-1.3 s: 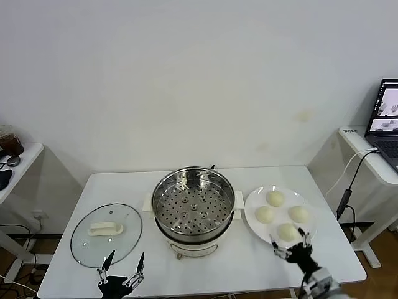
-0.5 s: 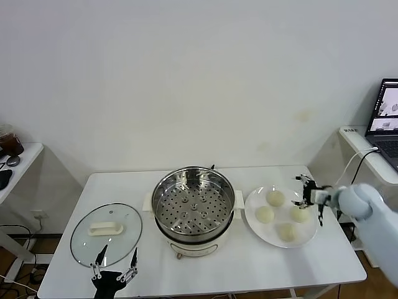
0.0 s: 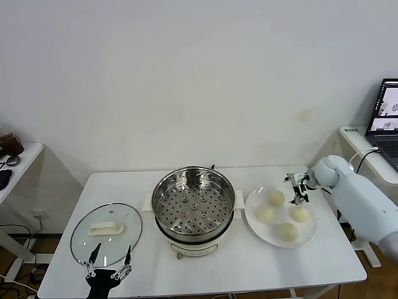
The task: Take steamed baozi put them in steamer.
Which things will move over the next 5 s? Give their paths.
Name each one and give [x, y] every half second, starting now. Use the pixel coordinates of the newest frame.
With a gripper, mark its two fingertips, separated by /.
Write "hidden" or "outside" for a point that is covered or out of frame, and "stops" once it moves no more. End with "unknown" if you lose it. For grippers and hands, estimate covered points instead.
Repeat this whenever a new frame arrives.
white baozi: [275, 198] [275, 197] [275, 197] [275, 197] [267, 177] [243, 157] [197, 176] [193, 184] [191, 187] stops
robot's left gripper: [89, 243]/[119, 245] [86, 242]/[115, 244] [84, 240]/[114, 242] [83, 240]/[114, 243] [84, 234]/[114, 237] [80, 229]/[111, 232] [73, 232]/[104, 234] [68, 231]/[100, 233] [68, 229]/[99, 231] [63, 227]/[95, 229] [60, 225]/[93, 226]
robot's right gripper: [278, 181]/[283, 200] [269, 182]/[274, 201] [268, 185]/[272, 200] [271, 187]/[275, 198] [265, 165]/[268, 175] [215, 153]/[221, 163] [181, 178]/[191, 185] [180, 183]/[192, 187] [176, 177]/[197, 183] [200, 157]/[218, 174] [257, 174]/[267, 196]

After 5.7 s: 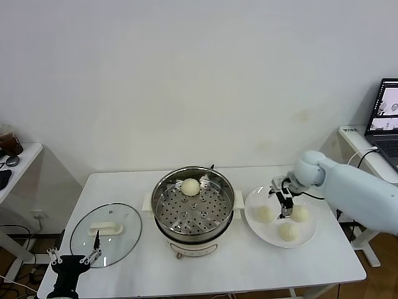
white baozi: [265, 214] [265, 214] [262, 198] [259, 183] [247, 163] [197, 176] [177, 196] [171, 203] stops
robot's left gripper: [54, 229]/[87, 229] [52, 229]/[86, 229] [51, 229]/[85, 229] [54, 225]/[88, 225] [63, 221]/[95, 223] [62, 224]/[93, 226] [59, 224]/[91, 225] [60, 224]/[92, 225] [65, 219]/[96, 221] [70, 218]/[101, 221] [68, 222]/[99, 224]
robot's right gripper: [263, 198]/[271, 219] [258, 199]/[265, 219] [259, 206]/[263, 218] [261, 188]/[264, 199] [224, 155]/[227, 168] [184, 176]/[186, 189] [171, 190]/[173, 203] [167, 193]/[168, 211] [187, 179]/[192, 203] [254, 184]/[264, 208] [289, 213]/[299, 239]

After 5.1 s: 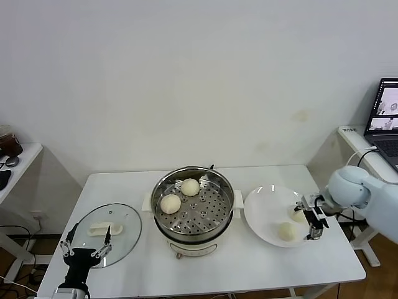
white baozi: [287, 232] [287, 231] [287, 231] [287, 230] [281, 198] [230, 180] [191, 199] [193, 216] [194, 219] stops
robot's left gripper: [67, 222]/[98, 225] [64, 225]/[96, 227] [62, 226]/[94, 227] [60, 225]/[92, 226] [62, 221]/[94, 223] [58, 220]/[91, 222] [55, 219]/[88, 221] [55, 221]/[88, 222] [55, 221]/[88, 222] [56, 217]/[88, 219] [61, 217]/[93, 219]
robot's right gripper: [291, 215]/[300, 240] [287, 216]/[296, 240] [280, 221]/[286, 240] [282, 223]/[286, 233] [271, 186]/[275, 196] [209, 170]/[216, 181] [179, 199]/[191, 205] [181, 216]/[195, 219] [175, 211]/[200, 215] [205, 175]/[225, 192] [269, 175]/[279, 197]

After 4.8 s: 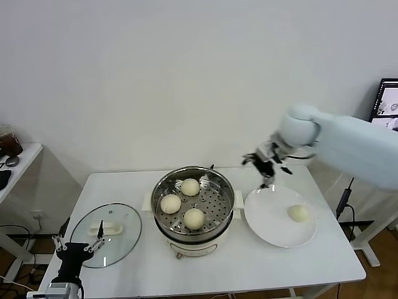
white baozi: [299, 214] [299, 214] [299, 214] [298, 212] [295, 202] [292, 193] [244, 166] [213, 183] [212, 197] stops
robot's right gripper: [247, 168]/[260, 190] [289, 186]/[298, 208] [296, 196]/[303, 217] [293, 201]/[299, 218] [293, 206]/[296, 215] [283, 180]/[286, 190] [233, 160]/[236, 172] [207, 177]/[210, 189] [206, 189]/[209, 201] [205, 180]/[210, 202] [203, 161]/[202, 185]

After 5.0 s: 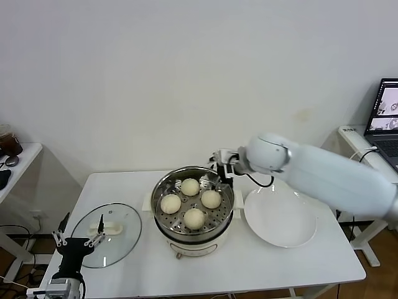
glass lid with cream handle: [106, 235] [106, 235] [106, 235] [106, 235] [106, 235] [106, 235] [106, 235] [105, 233] [96, 224] [99, 208] [140, 199]
robot's left gripper: [59, 211]/[92, 213] [64, 210]/[96, 212] [62, 211]/[91, 218] [78, 219]/[90, 234] [89, 216]/[92, 232] [94, 208]/[95, 224] [95, 206]/[96, 218] [96, 210]/[96, 213] [86, 203]/[87, 205] [81, 176]/[83, 178] [125, 165]/[126, 167]
robot's right gripper: [203, 161]/[202, 185] [219, 152]/[204, 174] [285, 170]/[258, 180] [331, 211]/[300, 213] [336, 228]/[305, 227] [334, 233]/[304, 231] [331, 234]/[301, 232] [326, 233]/[297, 233] [320, 232]/[291, 234] [313, 233]/[284, 236] [307, 234]/[279, 237]

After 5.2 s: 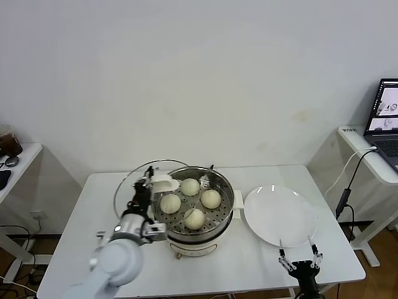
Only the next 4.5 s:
glass lid with cream handle: [156, 196] [171, 197] [187, 199] [193, 200] stops
robot's left gripper: [144, 163]/[144, 166] [167, 164]/[168, 167] [180, 167]/[180, 170] [182, 170]/[183, 172] [181, 168]/[182, 174] [169, 172]/[182, 189] [128, 211]/[158, 221] [103, 253]/[132, 253] [94, 268]/[124, 266] [97, 273]/[126, 273]
robot's right gripper: [304, 235]/[276, 238] [300, 234]/[273, 237] [298, 235]/[271, 238] [296, 236]/[270, 240] [296, 236]/[269, 240] [294, 237]/[268, 242] [289, 243]/[263, 249] [272, 253]/[246, 262] [268, 257]/[242, 267] [268, 258]/[242, 268]

